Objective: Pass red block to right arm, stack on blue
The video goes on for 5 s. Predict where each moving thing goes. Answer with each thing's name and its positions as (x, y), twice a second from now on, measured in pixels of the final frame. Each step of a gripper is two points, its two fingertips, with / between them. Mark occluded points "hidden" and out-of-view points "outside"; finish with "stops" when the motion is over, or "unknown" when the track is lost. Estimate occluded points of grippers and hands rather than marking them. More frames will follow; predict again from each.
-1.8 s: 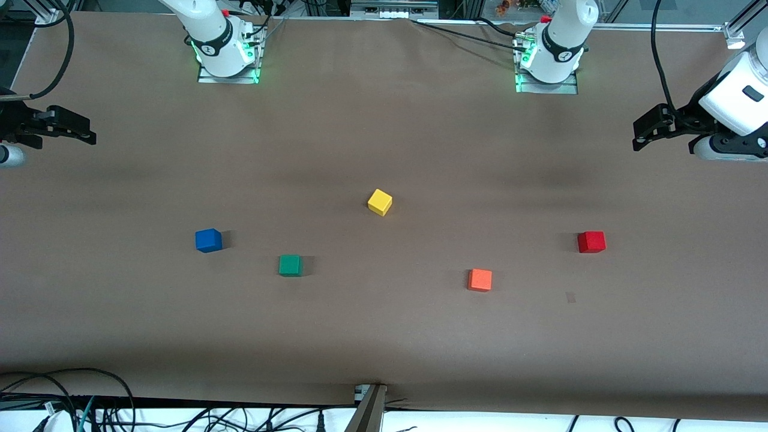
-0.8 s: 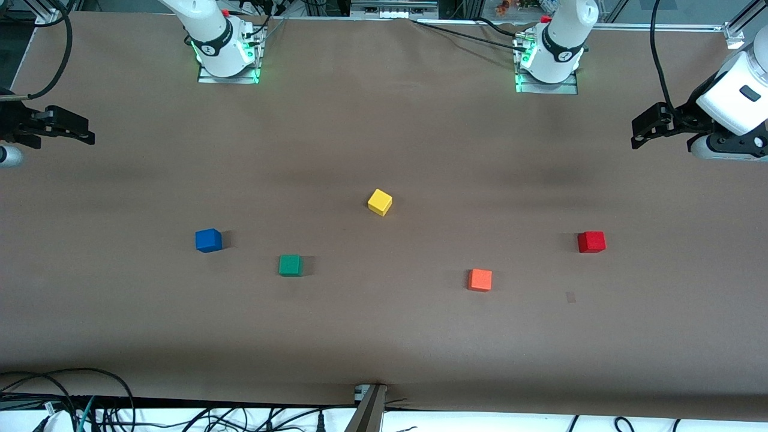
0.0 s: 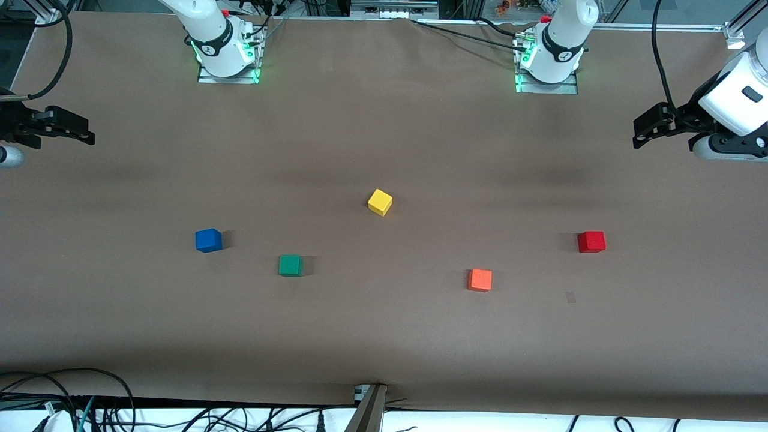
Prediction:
robot's left gripper: (636, 143)/(688, 145) (640, 143)/(691, 145) (640, 143)/(691, 145) (641, 143)/(692, 145) (640, 144)/(691, 146) (641, 144)/(692, 146) (639, 164)/(689, 166) (668, 166)/(722, 169) (712, 173)/(765, 185) (740, 181)/outside (730, 201)/(755, 234)
robot's right gripper: (42, 144)/(91, 140) (42, 144)/(91, 140) (42, 144)/(91, 140) (40, 144)/(89, 140) (40, 144)/(89, 140) (40, 144)/(89, 140) (40, 144)/(89, 140) (40, 144)/(89, 140) (42, 145)/(91, 142) (68, 167)/(113, 163) (87, 185)/(130, 181)

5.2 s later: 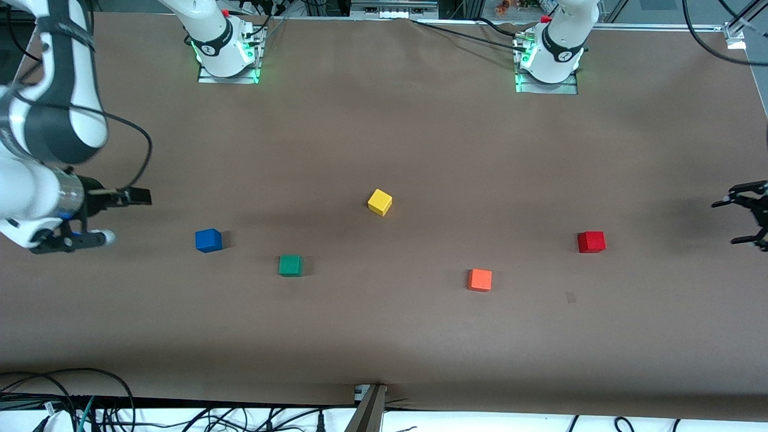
red block: (592, 242) (592, 242) (592, 242) (592, 242) (592, 242) (592, 242) (592, 242) (592, 242) (590, 240) (578, 243) (531, 243)
robot's left gripper: (712, 208)/(730, 242) (671, 228)/(679, 261) (637, 229)/(642, 261) (615, 230)/(619, 261) (602, 231)/(607, 262) (596, 230)/(601, 260) (594, 228)/(598, 258) (593, 227)/(597, 257) (590, 234)/(592, 251) (580, 237)/(583, 255) (531, 233)/(530, 254)
robot's right gripper: (107, 206)/(148, 201) (120, 220)/(159, 216) (143, 222)/(180, 216) (182, 225)/(212, 220) (218, 227)/(239, 225) (236, 230)/(253, 230) (256, 229)/(270, 230) (284, 229)/(297, 229) (293, 229)/(307, 229) stops

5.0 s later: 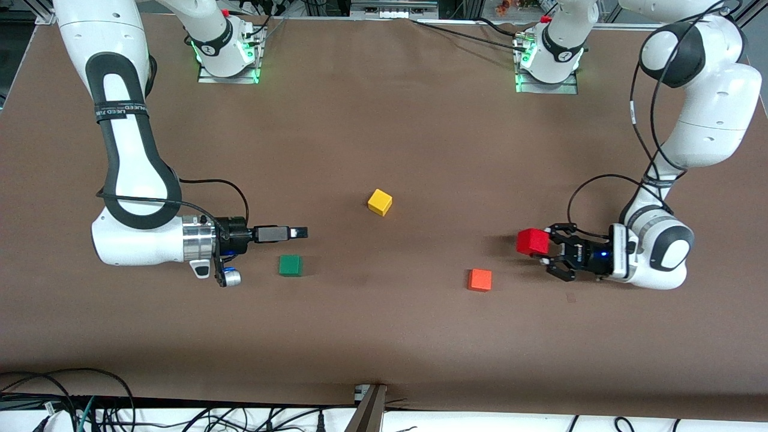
red block: (533, 242) (464, 249) (403, 253) (350, 241) (330, 231) (324, 227) (319, 223) (319, 223) (319, 223) (319, 223) (312, 222)
robot's left gripper: (533, 234)/(531, 254) (465, 240)/(462, 264) (401, 249)/(403, 275) (348, 230)/(352, 256) (317, 207)/(321, 232) (318, 209)/(322, 235) (318, 210)/(322, 235) (318, 210)/(322, 235) (318, 210)/(322, 235) (318, 211)/(323, 238) (328, 210)/(338, 254)
robot's right gripper: (296, 232)/(307, 232) (294, 234)/(305, 233) (300, 235)/(307, 235) (304, 237)/(308, 237) (305, 238)/(307, 238) (307, 231)/(309, 231) (308, 228)/(310, 230) (311, 226)/(314, 228) (319, 223)/(321, 225) stops

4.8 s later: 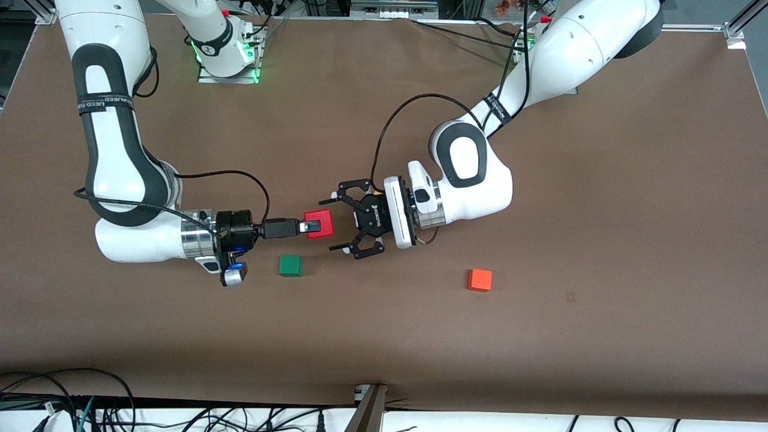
red block: (319, 223) (305, 220) (276, 220) (209, 228) (181, 244) (196, 236) stops
robot's left gripper: (320, 205)/(330, 246) (352, 222)/(360, 268) (469, 238)/(470, 284) (553, 238)/(552, 280) (622, 236)/(622, 276) (704, 220)/(712, 265) (731, 204)/(741, 252) (712, 146)/(742, 193) (659, 131)/(713, 158) (672, 143)/(728, 156) (673, 152)/(722, 158)
robot's right gripper: (319, 223)/(321, 225) (314, 222)/(319, 223) (275, 222)/(288, 218) (194, 232)/(212, 227) (168, 250)/(189, 245) (184, 239)/(205, 235) stops

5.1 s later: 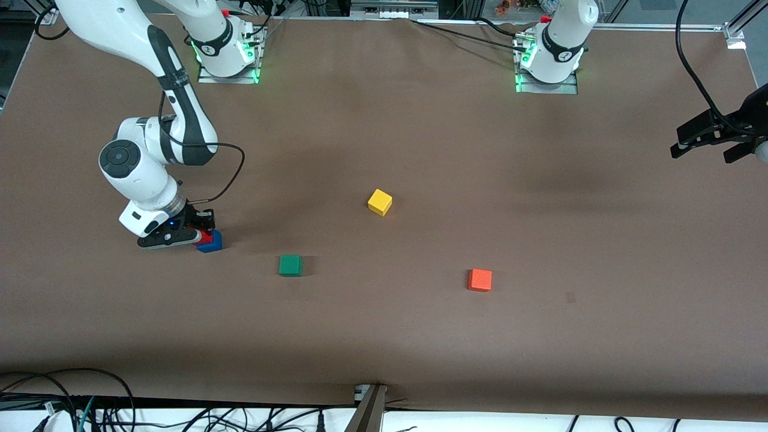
robot's left gripper: (674, 153)/(723, 157) (679, 153)/(729, 156) (683, 153)/(733, 155) (696, 159)/(745, 159) (694, 161)/(743, 162) stops
robot's right gripper: (187, 237)/(208, 234) (188, 237)/(208, 234) (188, 239)/(209, 236) (188, 240)/(209, 237) (177, 241)/(212, 235) (136, 221)/(177, 214) (110, 205)/(155, 199) (86, 181)/(133, 175) (41, 132)/(89, 128) (50, 110)/(99, 105) (46, 116)/(95, 112)

